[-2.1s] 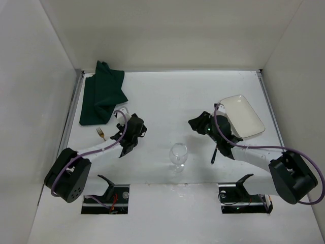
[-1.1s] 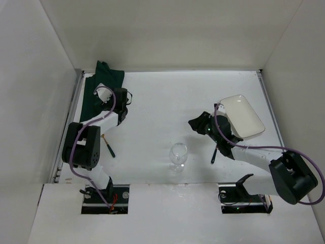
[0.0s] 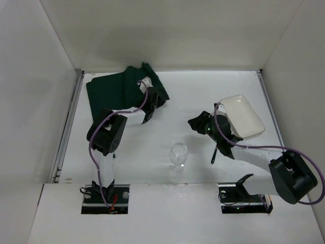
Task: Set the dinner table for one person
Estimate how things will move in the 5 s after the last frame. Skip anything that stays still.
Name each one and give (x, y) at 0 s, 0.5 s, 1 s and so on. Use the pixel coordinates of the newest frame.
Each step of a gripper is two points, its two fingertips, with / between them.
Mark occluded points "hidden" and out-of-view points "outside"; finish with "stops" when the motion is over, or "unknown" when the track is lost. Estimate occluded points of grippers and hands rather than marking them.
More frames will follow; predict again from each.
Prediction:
dark green cloth placemat: (123, 93) (147, 98) (147, 98) (147, 98) (147, 98) (147, 98) (151, 100) (162, 106) (164, 110) (168, 115) (168, 119)
gold fork with dark handle: (107, 142) (111, 148) (111, 148) (111, 148) (111, 148) (107, 149) stops
robot's left gripper: (162, 98)/(164, 97) (180, 116)/(186, 113) (144, 119)/(150, 114) (123, 137)/(128, 130) (113, 147)/(119, 140) (108, 148)/(113, 141) (115, 139)/(121, 131) (123, 134)/(128, 128) (126, 134)/(127, 133) (128, 140)/(130, 138) (127, 145)/(129, 143)
robot's right gripper: (189, 120)/(193, 122) (193, 118)/(200, 121) (188, 119)/(195, 123) (186, 114)/(190, 118) (188, 117)/(193, 122) (187, 117)/(189, 118) (194, 120)/(194, 120) (205, 130)/(205, 130) (208, 135)/(208, 135) (213, 139)/(213, 139) (213, 144)/(213, 144)

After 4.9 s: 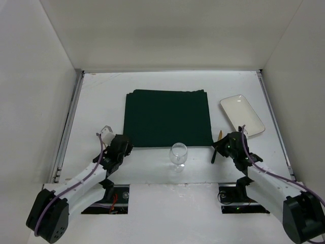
white rectangular plate: (242, 116) (242, 116) (242, 116) (242, 116) (242, 116) (244, 114) (245, 109) (241, 110) (240, 111) (237, 113) (204, 110)
robot's left gripper: (128, 143)/(129, 142) (122, 149)/(126, 145) (131, 138)/(134, 135) (139, 126)/(143, 124) (142, 127)/(146, 125) (143, 127)/(147, 125) (143, 128)/(148, 126) (143, 128)/(147, 126) (141, 128)/(146, 126) (141, 128)/(145, 126) (139, 125)/(145, 121)
robot's right gripper: (213, 144)/(213, 144) (213, 142)/(218, 146) (213, 136)/(214, 137) (226, 127)/(230, 132) (236, 126)/(238, 133) (239, 126)/(240, 133) (246, 121)/(246, 125) (248, 122)/(247, 124) (245, 120)/(245, 123) (250, 122)/(250, 123) (219, 114)/(219, 114)

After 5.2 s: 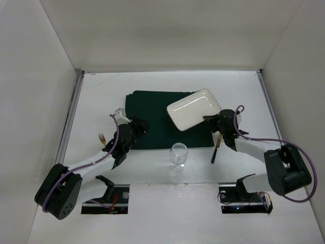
white rectangular plate: (194, 109) (172, 112) (165, 116) (165, 116) (165, 116) stops
robot's left gripper: (141, 124)/(148, 121) (144, 127)/(151, 124) (144, 128)/(150, 125) (143, 127)/(147, 125) (143, 126)/(146, 125) (143, 125)/(146, 124) (142, 122)/(145, 121) (141, 119)/(144, 118) (142, 118)/(144, 116) (134, 120)/(139, 117) (126, 134)/(129, 132)
robot's right gripper: (204, 117)/(204, 117) (180, 119)/(180, 119) (174, 118)/(175, 122) (179, 126)/(181, 132) (189, 112)/(193, 116) (190, 116)/(190, 116) (191, 124)/(191, 124) (189, 126)/(189, 126) (189, 128)/(190, 129) (192, 124)/(199, 126) (191, 130)/(197, 128)

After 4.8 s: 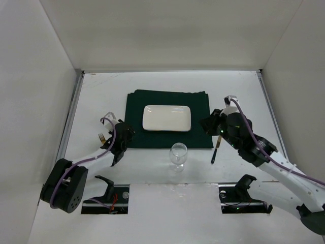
clear wine glass: (178, 157) (178, 157) (178, 156) (178, 152) (191, 112) (200, 93) (201, 90) stops
robot's left gripper: (127, 129)/(130, 126) (126, 135)/(129, 132) (125, 136)/(128, 133) (131, 128)/(134, 125) (132, 126)/(137, 123) stops
robot's right gripper: (200, 120)/(200, 120) (181, 146)/(188, 142) (182, 146)/(186, 143) (185, 140)/(185, 140) (204, 106)/(204, 106) (212, 79)/(212, 79) (212, 81)/(212, 81) (210, 81)/(211, 81) (210, 75)/(219, 75) (218, 138)/(219, 138) (216, 152)/(219, 154)

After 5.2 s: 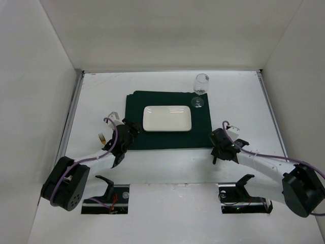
gold knife with dark handle: (217, 147) (217, 144) (207, 127) (201, 124) (199, 125) stops
gold fork with dark handle: (107, 149) (107, 149) (107, 149) (107, 149) (107, 149) (107, 149) (107, 149) (107, 149) (107, 149) (108, 149) (112, 145)
robot's left gripper: (134, 127)/(138, 124) (133, 128)/(138, 125) (134, 128)/(138, 125) (133, 128)/(138, 125) (133, 128)/(138, 125) (131, 126)/(136, 123) (113, 132)/(116, 130) (105, 153)/(110, 150) (106, 156)/(110, 153) (108, 157)/(111, 154) (110, 151)/(113, 150)
robot's right gripper: (215, 153)/(217, 154) (217, 150)/(217, 150) (210, 130)/(210, 130) (200, 131)/(200, 131) (201, 131)/(202, 132) (198, 121)/(206, 122) (194, 124)/(195, 124) (189, 125)/(192, 125) stops

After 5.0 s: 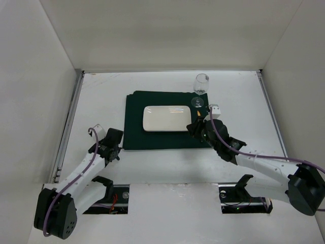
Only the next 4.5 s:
gold fork with dark handle: (112, 144) hidden (136, 124) (136, 124) stops
robot's left gripper: (110, 151)/(113, 150) (127, 122)/(129, 122) (136, 126)/(138, 126) (134, 130)/(137, 130) (135, 131)/(137, 131) (131, 128)/(139, 129) (115, 123)/(124, 119) (98, 139)/(108, 129) (100, 139)/(109, 129) unknown
robot's right gripper: (187, 126)/(191, 126) (188, 126)/(192, 126) (188, 126)/(192, 126) (189, 125)/(193, 126) (189, 126)/(193, 126) (188, 126)/(194, 126) (190, 125)/(196, 125) (210, 118)/(220, 123) (222, 116)/(230, 124) unknown

